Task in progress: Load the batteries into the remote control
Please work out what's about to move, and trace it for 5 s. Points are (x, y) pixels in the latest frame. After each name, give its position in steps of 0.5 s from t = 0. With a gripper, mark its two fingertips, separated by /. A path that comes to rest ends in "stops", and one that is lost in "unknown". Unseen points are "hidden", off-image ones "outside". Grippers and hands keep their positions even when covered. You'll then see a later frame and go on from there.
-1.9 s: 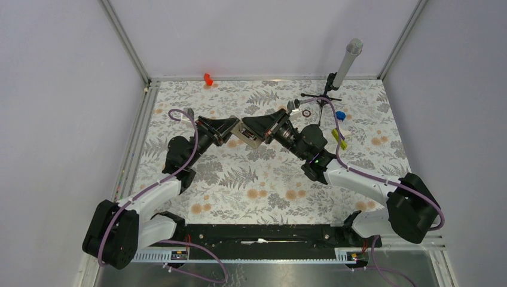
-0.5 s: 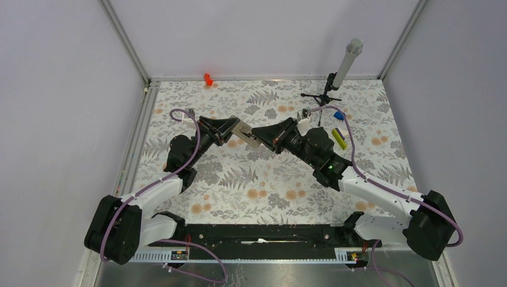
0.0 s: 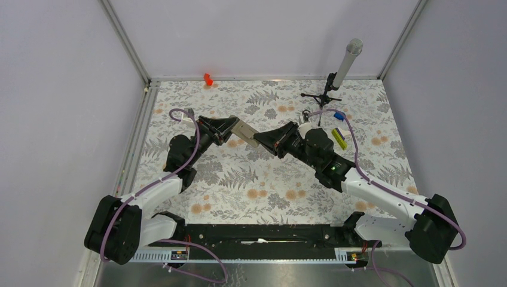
robot's left gripper: (239, 121)/(238, 118) (239, 121)/(238, 119) (238, 122)/(237, 119) (240, 124)/(240, 121) (242, 128)/(242, 124) stops
robot's right gripper: (255, 135)/(255, 136) (256, 137)/(257, 139) (258, 136)/(260, 140) (257, 134)/(267, 136) (252, 152)/(265, 142) (250, 150)/(262, 140) (252, 147)/(260, 140) stops

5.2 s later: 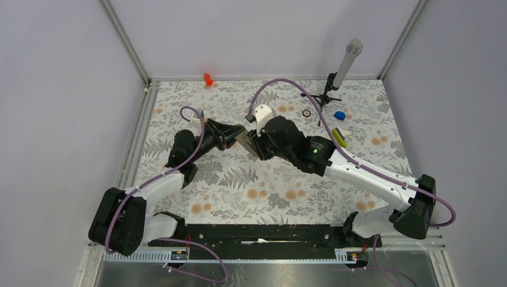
robot's right gripper: (252, 146)/(258, 141) (247, 148)/(258, 139) (249, 145)/(257, 140) (247, 146)/(258, 139) (243, 145)/(265, 136) (252, 146)/(266, 151) (257, 142)/(264, 148) (255, 145)/(260, 150) (253, 144)/(257, 149) (248, 140)/(254, 148) (248, 141)/(252, 147)

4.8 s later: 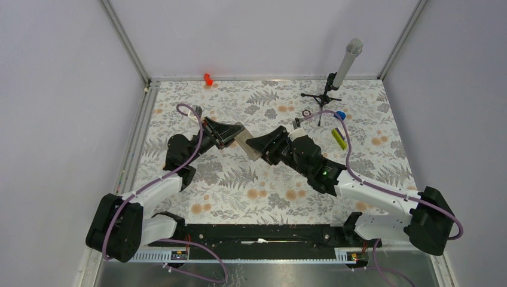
robot's right gripper: (248, 141)/(252, 146) (249, 142)/(253, 148) (250, 139)/(260, 149) (255, 137)/(267, 137) (255, 143)/(263, 146) (253, 146)/(260, 149) stops

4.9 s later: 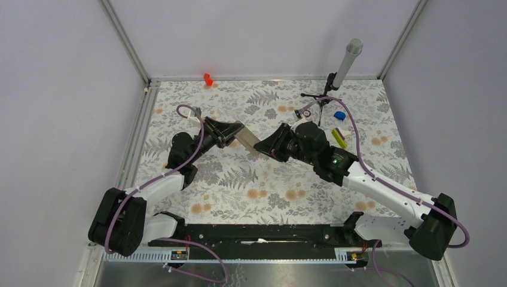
robot's right gripper: (255, 145)/(257, 147) (257, 145)/(257, 145) (257, 144)/(257, 144) (256, 145)/(256, 145) (256, 145)/(256, 145) (255, 143)/(255, 144) (254, 141)/(257, 147) (257, 142)/(266, 149) (252, 146)/(268, 139) (248, 142)/(261, 136) (246, 140)/(260, 137)

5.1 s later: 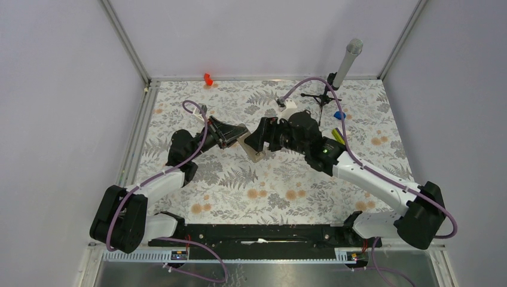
white remote control: (250, 144) (250, 146) (250, 147) (250, 148) (250, 150) (249, 147) (261, 146) (279, 148) (287, 150) stops
robot's left gripper: (247, 131)/(247, 128) (249, 132)/(248, 130) (249, 131)/(248, 129) (250, 133)/(249, 132) (251, 136)/(250, 135) (250, 136)/(250, 136) (229, 132)/(241, 128) (203, 140)/(222, 134) (200, 144)/(220, 138) (198, 141)/(218, 136) (181, 138)/(204, 133)
robot's right gripper: (246, 140)/(261, 137) (250, 151)/(260, 151) (250, 151)/(254, 151) (248, 152)/(256, 151) (250, 155)/(256, 151) (245, 152)/(247, 151) (256, 147)/(260, 146) (286, 152)/(291, 151) (291, 150)/(296, 148) (279, 144)/(294, 141) (330, 126)/(356, 131)

